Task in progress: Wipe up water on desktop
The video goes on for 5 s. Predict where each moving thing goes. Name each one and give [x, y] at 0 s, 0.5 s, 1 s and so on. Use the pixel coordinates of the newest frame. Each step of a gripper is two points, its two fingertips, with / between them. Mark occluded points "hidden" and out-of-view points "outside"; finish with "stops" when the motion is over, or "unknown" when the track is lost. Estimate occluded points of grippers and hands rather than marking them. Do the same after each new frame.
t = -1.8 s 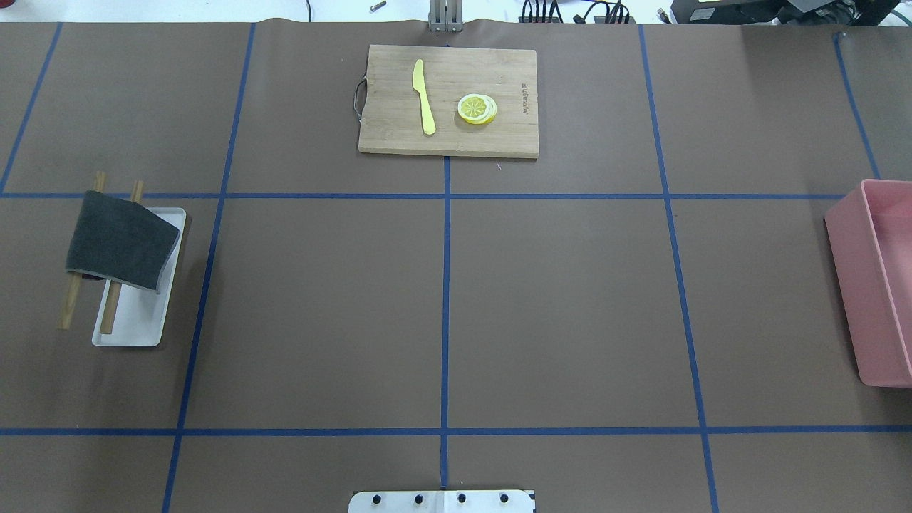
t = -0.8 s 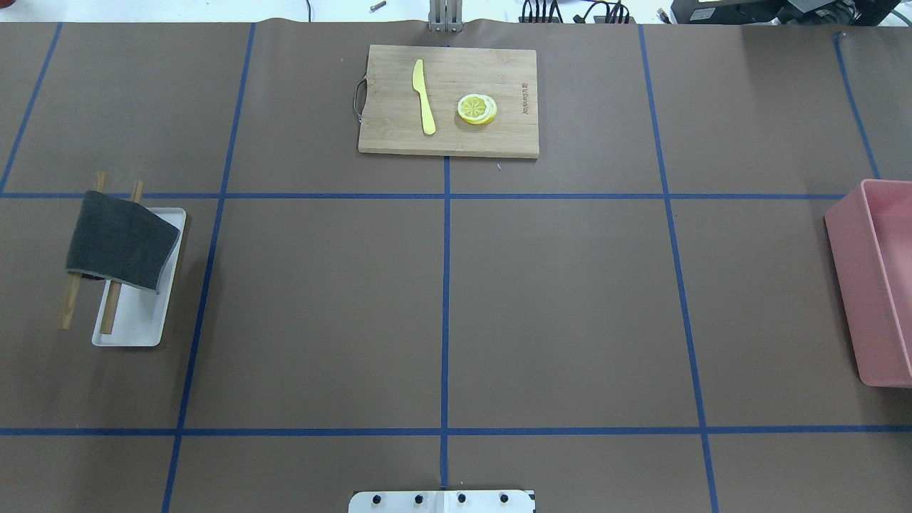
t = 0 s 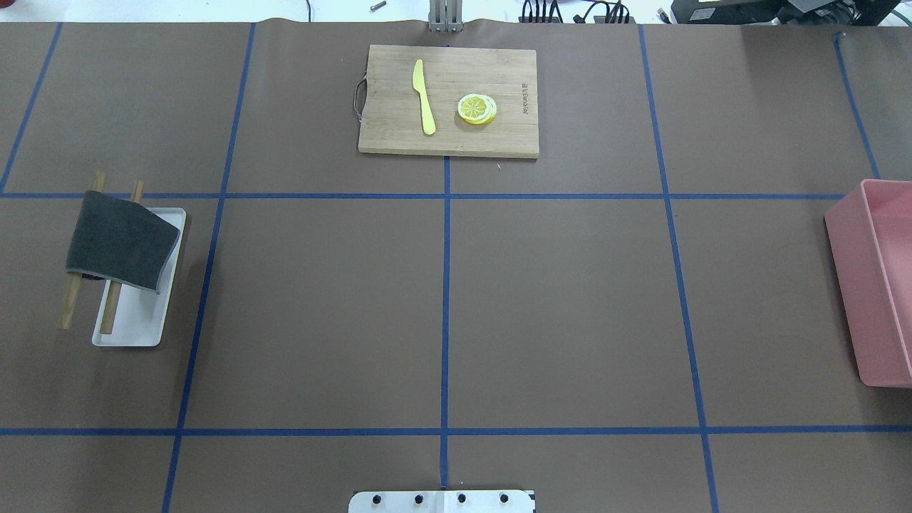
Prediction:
robot's left gripper: outside outside outside outside outside [18, 238]/[67, 220] [42, 248]/[89, 233] [55, 249]/[93, 238] [71, 250]/[104, 241] [74, 252]/[99, 245] [75, 254]/[96, 247]

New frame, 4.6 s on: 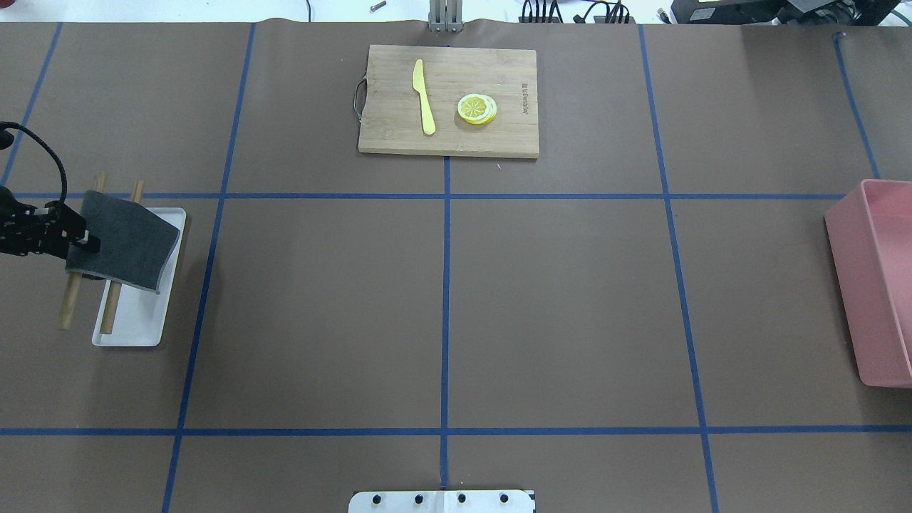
dark grey cloth: [121, 241] [121, 241] [114, 245] [96, 233] [70, 207] [44, 181] [88, 114] [195, 116] [300, 150] [398, 188] [460, 206]
robot's left gripper: [73, 252]/[98, 246] [75, 253]/[95, 248] [72, 256]/[83, 253] [65, 254]/[68, 253] [50, 237]/[53, 236] [4, 177]/[6, 175] [52, 100]/[54, 97] [193, 99]/[194, 96] [311, 129]/[313, 127] [399, 168]/[401, 165] [466, 187]/[467, 184]
robot's right gripper: outside outside outside outside outside outside outside [821, 149]/[867, 124] [679, 148]/[718, 114] [575, 188]/[612, 144] [531, 216]/[568, 169]

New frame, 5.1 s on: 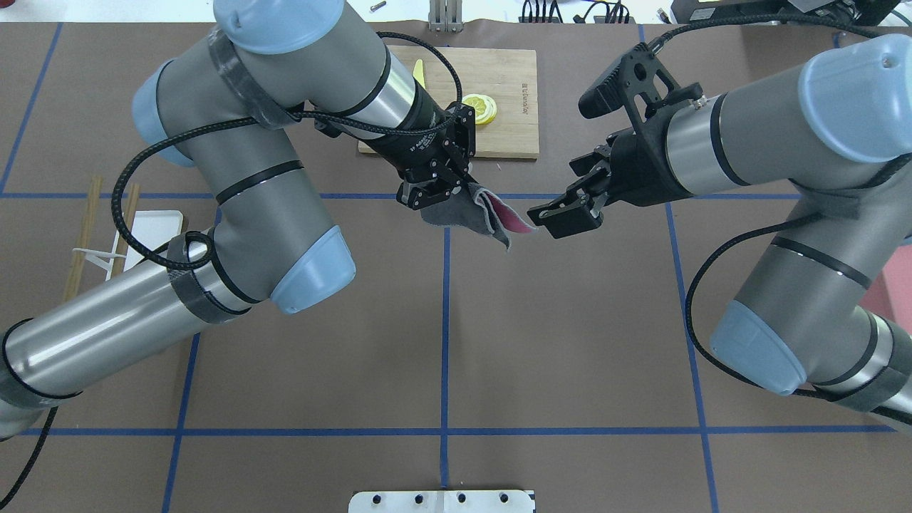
dark grey cloth: [476, 211] [495, 221] [506, 217] [507, 217] [508, 218] [516, 214] [543, 211] [631, 198] [705, 183] [729, 187] [723, 202]
robot's left gripper: [475, 190]/[477, 187] [500, 195]/[502, 192] [507, 191]/[508, 188] [506, 191]/[508, 188] [510, 189]/[512, 186] [501, 192]/[511, 178] [397, 168]/[444, 115] [311, 137]/[365, 91] [190, 100]/[257, 80] [20, 115]/[96, 114] outside
robot's right gripper: [528, 222]/[565, 175] [525, 240]/[561, 193] [523, 239]/[556, 198] [527, 227]/[539, 213] [531, 222]/[534, 218] [536, 221]/[537, 220] [581, 217]/[582, 216] [657, 203]/[658, 203] [731, 183]/[732, 183] [761, 180]/[762, 179] [741, 203]/[742, 202]

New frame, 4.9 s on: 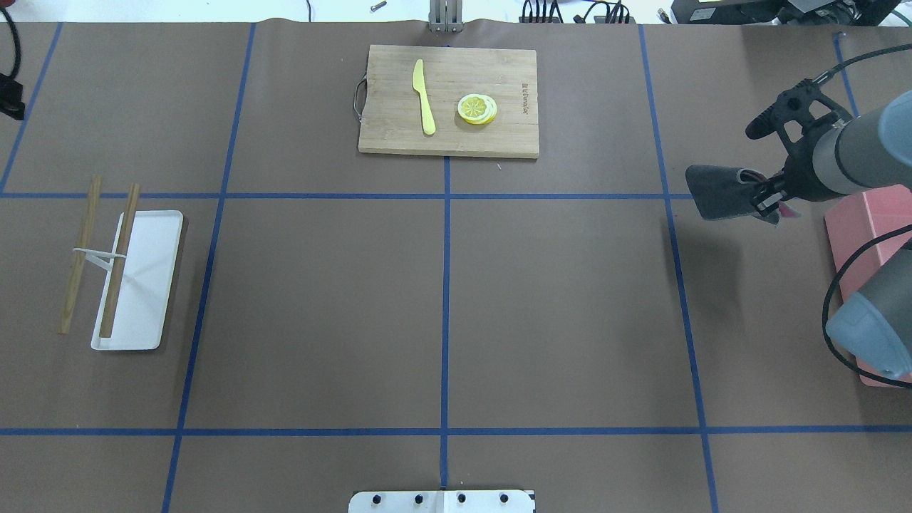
dark grey cloth: [732, 194] [702, 222] [660, 264] [642, 280] [653, 261] [665, 242] [686, 252] [704, 277] [648, 348] [627, 350] [652, 316]
robot's right gripper: [752, 193]/[753, 192] [708, 226]/[709, 225] [659, 272]/[660, 272] [607, 320]/[608, 319] [585, 333]/[586, 332] [659, 251]/[660, 250] [732, 241]/[733, 240] [699, 286]/[700, 285] [638, 356]/[639, 356] [587, 374]/[588, 373] [634, 294]/[635, 294]

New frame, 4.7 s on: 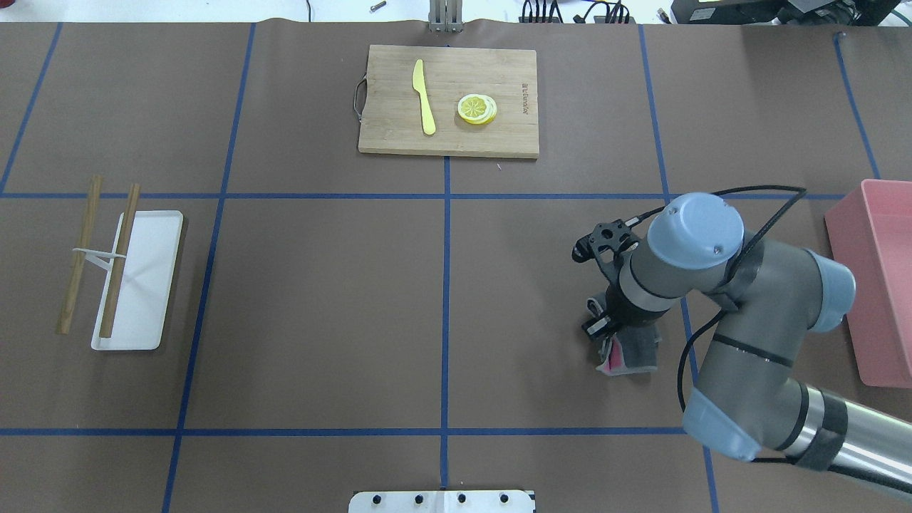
dark grey cloth: [626, 338] [672, 300] [719, 262] [762, 207] [810, 146] [886, 167] hidden [902, 275] stops
robot's right gripper: [603, 334]/[604, 333] [655, 275]/[656, 275] [717, 240]/[718, 240] [752, 190]/[752, 190] [832, 138]/[833, 137] outside outside outside outside outside outside

